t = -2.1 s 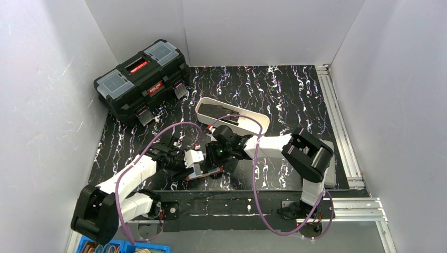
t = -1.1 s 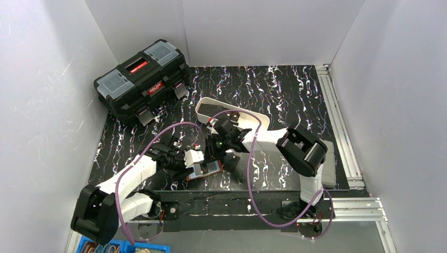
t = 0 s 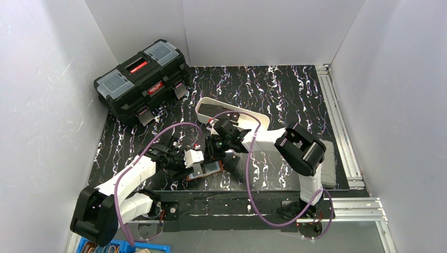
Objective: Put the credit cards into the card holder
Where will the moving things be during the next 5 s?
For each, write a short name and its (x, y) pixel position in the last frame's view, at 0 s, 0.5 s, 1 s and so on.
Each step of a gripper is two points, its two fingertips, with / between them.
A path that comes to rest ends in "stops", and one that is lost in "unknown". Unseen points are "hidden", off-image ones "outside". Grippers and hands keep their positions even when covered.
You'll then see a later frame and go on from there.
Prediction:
brown leather card holder: (204, 168) (204, 168) (204, 168) (204, 168) (204, 168) (204, 169) (204, 169) (205, 168) (207, 165) (210, 162) (211, 160)
robot's left gripper: (184, 167)/(185, 176) (184, 167)/(185, 176) (184, 167)/(185, 176) (184, 167)/(185, 176) (184, 167)/(185, 176) (184, 167)/(185, 176) (184, 167)/(185, 176) (184, 166)/(185, 176) (183, 164)/(185, 173) (185, 158)/(187, 172) (196, 167)/(193, 175)
robot's right gripper: (202, 163)/(204, 163) (197, 163)/(199, 163) (200, 163)/(202, 163) (203, 164)/(205, 164) (199, 165)/(201, 165) (201, 162)/(203, 162) (201, 165)/(203, 165) (195, 169)/(197, 168) (196, 160)/(210, 159) (206, 153)/(220, 151) (217, 151)/(231, 149)

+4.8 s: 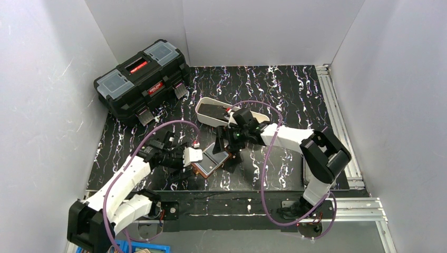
brown leather card holder: (211, 160) (212, 160) (213, 158) (212, 157) (206, 161) (202, 164) (200, 165) (200, 164) (200, 161) (198, 156) (195, 155)
robot's left gripper: (188, 161)/(188, 177) (197, 166)/(195, 174) (197, 173)/(197, 173) (197, 163)/(197, 163) (194, 163)/(194, 163) (209, 150)/(209, 150) (208, 133)/(208, 148) (177, 121)/(182, 136) (169, 129)/(174, 142) (172, 136)/(175, 148) (184, 148)/(185, 160)
robot's right gripper: (213, 152)/(227, 151) (219, 152)/(233, 150) (222, 150)/(237, 149) (220, 149)/(234, 148) (217, 150)/(231, 148) (220, 155)/(234, 154) (217, 158)/(230, 153) (206, 174)/(216, 160) (200, 170)/(211, 155) (200, 153)/(212, 143) (197, 158)/(208, 149)

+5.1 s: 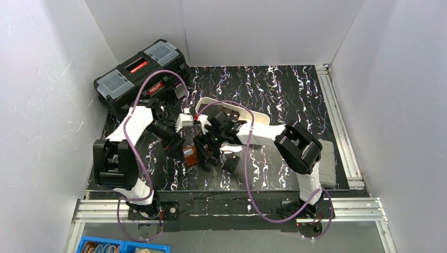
brown leather card holder: (195, 154) (196, 154) (194, 147) (196, 130) (201, 110) (191, 97) (184, 99) (183, 99) (187, 98) (195, 94) (197, 93)
robot's left gripper: (183, 147)/(184, 160) (185, 145)/(188, 155) (185, 141)/(188, 151) (181, 125)/(183, 134) (182, 124)/(185, 126) (184, 111)/(188, 109) (182, 99)/(185, 96) (182, 93)/(183, 92) (181, 90)/(183, 91) (183, 92)/(183, 94) (185, 94)/(186, 98)
robot's right gripper: (197, 158)/(208, 148) (201, 156)/(204, 154) (202, 153)/(202, 153) (206, 144)/(206, 144) (208, 116)/(208, 116) (195, 105)/(195, 105) (188, 107)/(188, 107) (182, 112)/(183, 111) (184, 115)/(185, 114) (193, 111)/(194, 111) (196, 105)/(197, 105)

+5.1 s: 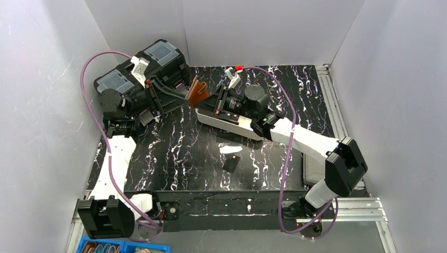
brown leather card holder: (198, 93) (192, 95) (189, 100) (191, 105) (192, 104) (192, 102) (192, 102) (193, 102) (193, 103) stops
robot's left gripper: (187, 97)/(188, 100) (187, 98)/(189, 104) (189, 102)/(190, 103) (192, 110)/(192, 110) (191, 107)/(191, 108) (193, 105)/(193, 105) (194, 104)/(193, 104) (194, 106)/(194, 106) stops
robot's right gripper: (195, 104)/(195, 104) (190, 109)/(191, 109) (187, 118)/(192, 115) (210, 114)/(212, 107) (211, 112)/(217, 106) (208, 102)/(213, 95) (204, 103)/(209, 97) (203, 101)/(206, 97) (202, 98)/(205, 95) (204, 96)/(204, 96) (209, 92)/(209, 92)

